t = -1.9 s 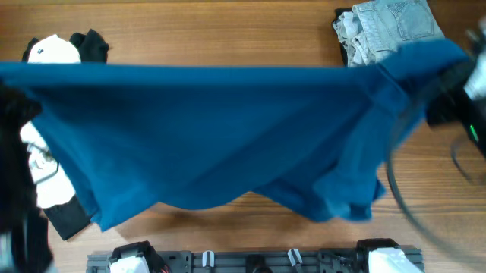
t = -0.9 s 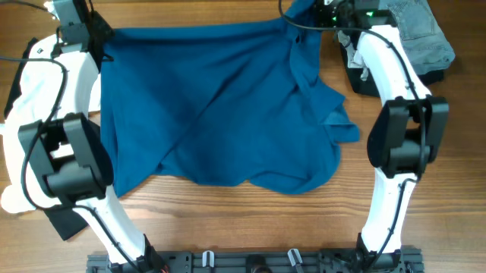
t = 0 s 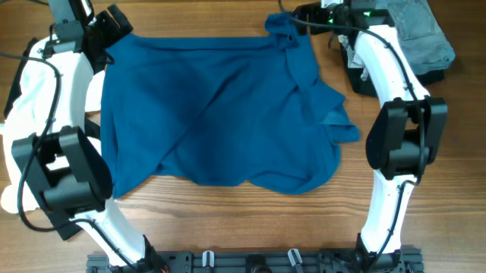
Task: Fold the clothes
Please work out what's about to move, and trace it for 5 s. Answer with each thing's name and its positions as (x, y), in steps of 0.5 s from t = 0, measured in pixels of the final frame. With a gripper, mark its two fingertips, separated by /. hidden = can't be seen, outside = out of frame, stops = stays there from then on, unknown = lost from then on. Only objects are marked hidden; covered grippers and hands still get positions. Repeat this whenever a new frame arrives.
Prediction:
robot's left gripper: (98, 38)/(127, 19) (106, 67)/(135, 48) (106, 69)/(136, 50) (112, 67)/(142, 49) (115, 63)/(146, 45) (120, 60)/(151, 43) (117, 71)/(147, 54) (104, 77)/(134, 58) stops
robot's right gripper: (290, 17)/(321, 8) (276, 33)/(297, 28) (282, 35)/(289, 35) (270, 31)/(271, 31) outside (280, 19)/(308, 24) (311, 72)/(340, 73) (307, 106)/(331, 103) (309, 108)/(326, 105) (323, 103)/(325, 103) (342, 72)/(342, 72)

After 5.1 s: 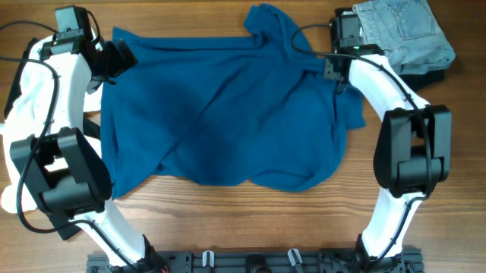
robot's left gripper: (103, 79)/(133, 60) (98, 81)/(130, 63) (71, 101)/(109, 74) (109, 179)/(130, 144) (132, 210)/(143, 177) (129, 194)/(137, 169) (135, 177)/(135, 177) (122, 172)/(132, 145) (121, 186)/(133, 156) (119, 190)/(131, 161) (122, 190)/(133, 160)
robot's right gripper: (344, 66)/(345, 66) (324, 62)/(346, 62) (337, 30)/(381, 31) (323, 66)/(362, 69) (315, 69)/(352, 72) stops

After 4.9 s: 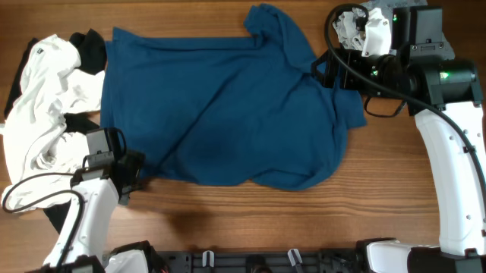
robot's left gripper: (122, 191)/(134, 161) (123, 189)/(134, 160) (125, 177)/(131, 161) (127, 165)/(127, 165) (112, 148)/(112, 147) (119, 156)/(119, 156) (121, 158)/(121, 158) (122, 161)/(122, 161) (125, 171)/(125, 170) (124, 176)/(124, 176) (110, 178)/(110, 178)
robot's right gripper: (313, 67)/(350, 70) (313, 67)/(350, 70) (313, 67)/(350, 70) (315, 68)/(347, 70) (314, 88)/(344, 90) (286, 146)/(318, 149) (292, 185)/(314, 191) (295, 179)/(315, 188) (304, 185)/(304, 185) (329, 178)/(329, 178) (344, 170)/(344, 170)

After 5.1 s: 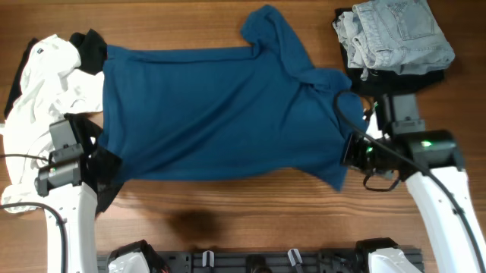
blue shirt: (229, 108) (231, 101) (232, 98) (233, 94) stops
robot's left gripper: (105, 173)/(105, 173) (101, 163)/(101, 162) (94, 126)/(94, 126) (117, 108)/(117, 108) (115, 117)/(134, 95) (107, 128)/(133, 103) (109, 141)/(136, 115) stops
robot's right gripper: (346, 159)/(347, 159) (347, 132)/(347, 132) (339, 106)/(339, 106) (332, 96)/(332, 96) (320, 87)/(339, 91) (321, 104)/(344, 109) (315, 135)/(335, 140) (319, 132)/(334, 136) (325, 138)/(336, 141) (331, 139)/(331, 139) (327, 101)/(328, 101)

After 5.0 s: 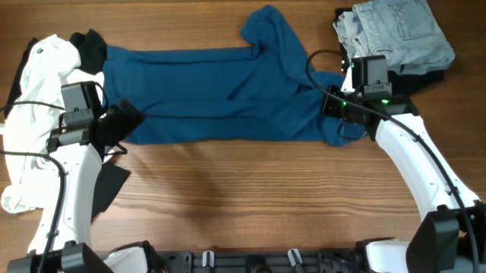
robot's left gripper: (108, 140)/(135, 114) (108, 137)/(135, 111) (107, 135)/(134, 109) (114, 130)/(145, 110) (101, 60)/(136, 44) (102, 67)/(129, 48) (107, 62)/(128, 40) (115, 60)/(127, 48) (127, 57)/(127, 57) (123, 67)/(123, 67) (116, 61)/(116, 61)
robot's right gripper: (327, 101)/(328, 101) (319, 91)/(320, 91) (339, 94)/(347, 97) (326, 79)/(358, 86) (318, 48)/(352, 48) (307, 51)/(340, 49) (304, 58)/(335, 56) (304, 57)/(334, 55) (304, 51)/(334, 49) (301, 45)/(330, 42) (300, 27)/(330, 23)

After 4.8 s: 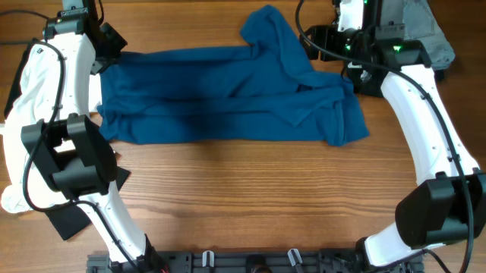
blue shirt: (233, 92) (234, 93) (234, 93) (235, 93) (235, 93) (235, 95) (237, 100) (241, 104) (244, 108) stops
robot's left gripper: (115, 55)/(115, 55) (119, 63)/(119, 63) (136, 61)/(136, 61) (137, 61)/(137, 61) (136, 62)/(136, 62) (134, 65)/(134, 65) (126, 90)/(126, 90) (118, 105)/(118, 105) (119, 127)/(136, 119) (117, 115)/(132, 107) (119, 116)/(132, 109)
robot's right gripper: (301, 37)/(330, 35) (292, 13)/(323, 9) (268, 25)/(296, 19) (268, 35)/(291, 32) (283, 30)/(283, 30) (294, 31)/(294, 31) (315, 57)/(315, 57) (329, 73)/(329, 73) (308, 66)/(319, 64) (287, 70)/(306, 65) (276, 78)/(290, 73)

